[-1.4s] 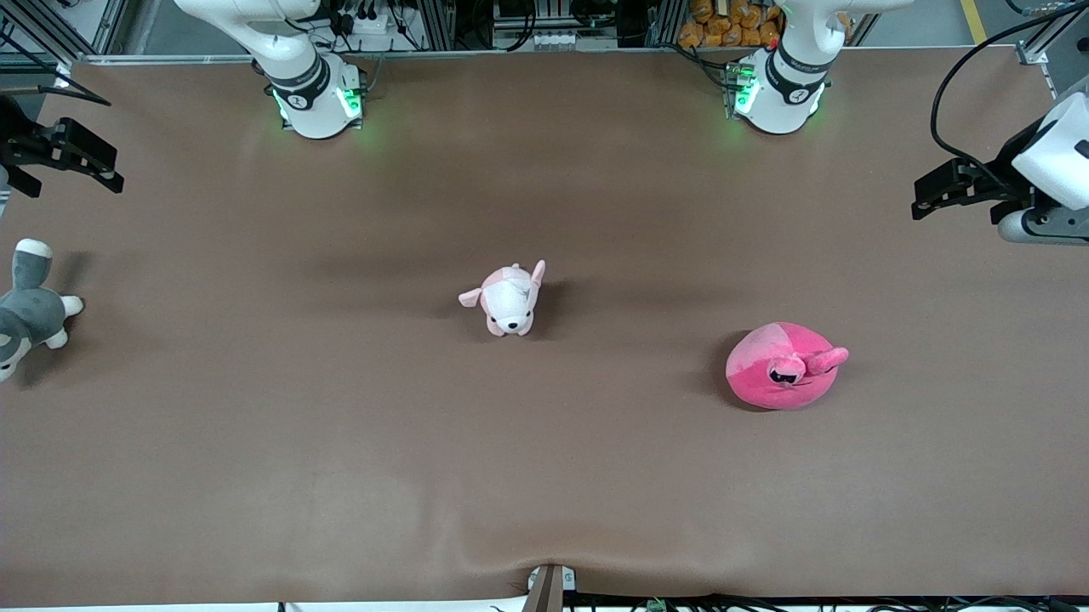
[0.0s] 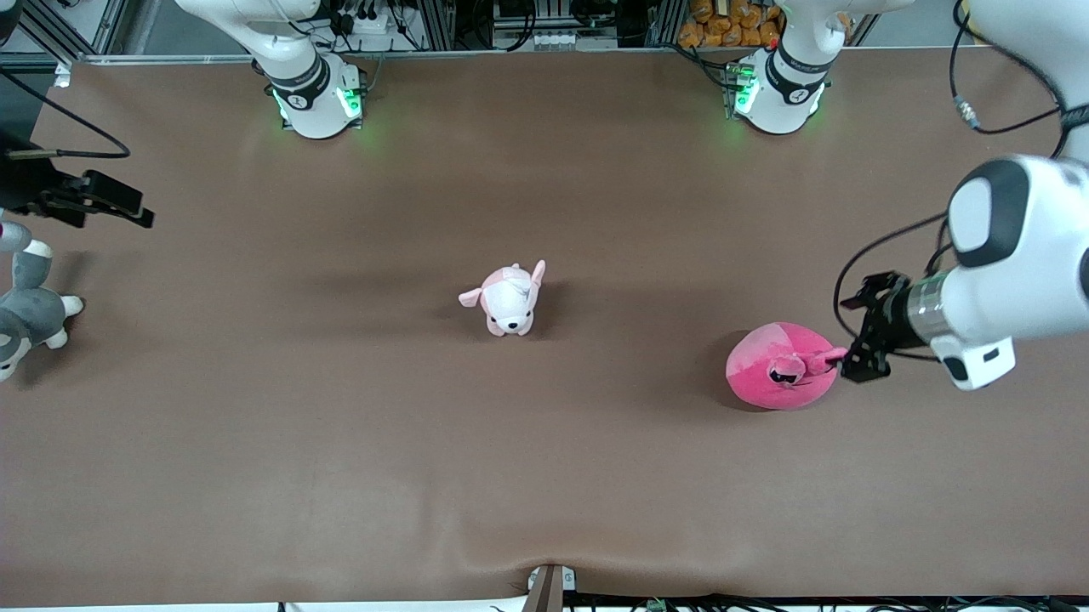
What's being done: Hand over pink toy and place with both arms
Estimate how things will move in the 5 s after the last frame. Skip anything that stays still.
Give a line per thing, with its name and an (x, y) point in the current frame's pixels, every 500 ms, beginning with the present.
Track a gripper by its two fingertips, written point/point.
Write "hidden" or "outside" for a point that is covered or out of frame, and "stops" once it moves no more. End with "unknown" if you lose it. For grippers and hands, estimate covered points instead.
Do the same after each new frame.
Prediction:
bright pink round plush toy: (784, 365) (784, 365) (784, 365) (816, 392) (729, 369) (640, 345) (573, 325) (569, 319) (559, 319) (492, 331) (360, 346)
robot's left gripper: (836, 357)/(849, 303) (837, 390)/(828, 337) (830, 382)/(824, 347) (846, 379)/(844, 371) (796, 364)/(792, 356) (673, 329)/(668, 320) (583, 293)/(579, 285) (570, 284)/(566, 275) (575, 289)/(570, 278) (597, 316)/(582, 265) (683, 342)/(682, 282)
robot's right gripper: (83, 222)/(147, 221) (150, 207)/(190, 233) (219, 209)/(248, 249) (288, 219)/(305, 269) (428, 246)/(426, 303) (505, 265)/(488, 325) (528, 275)/(509, 335) (528, 297)/(520, 328) (525, 311)/(523, 317) (468, 321)/(466, 328) (311, 334)/(308, 340)

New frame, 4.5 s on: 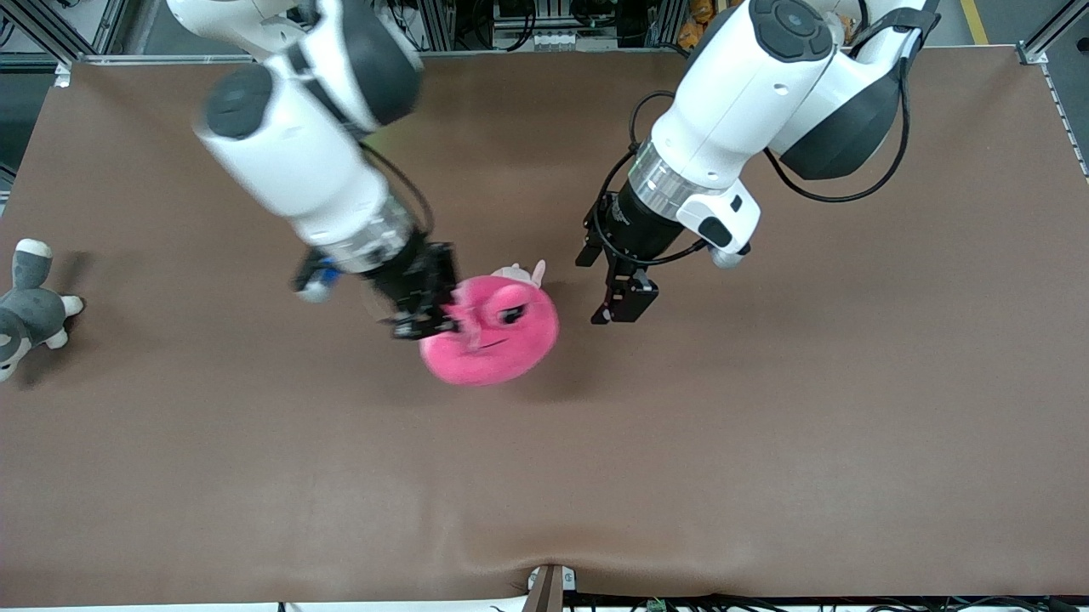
bright pink round plush toy: (488, 332) (358, 346) (309, 337) (260, 328) (245, 328) (236, 330) stops
robot's left gripper: (599, 318)/(584, 264) (689, 342)/(689, 282) (787, 335)/(802, 279) (864, 296)/(900, 252) (910, 225)/(969, 206) (934, 202)/(1007, 203) stops
robot's right gripper: (459, 323)/(457, 329) (306, 333)/(303, 340) (254, 316)/(255, 322) (205, 318)/(205, 323) (203, 328)/(203, 333) (188, 314)/(189, 340) (119, 290)/(130, 346) (84, 205)/(110, 262) (75, 163)/(123, 207) (48, 182)/(109, 204) (28, 173)/(98, 174)

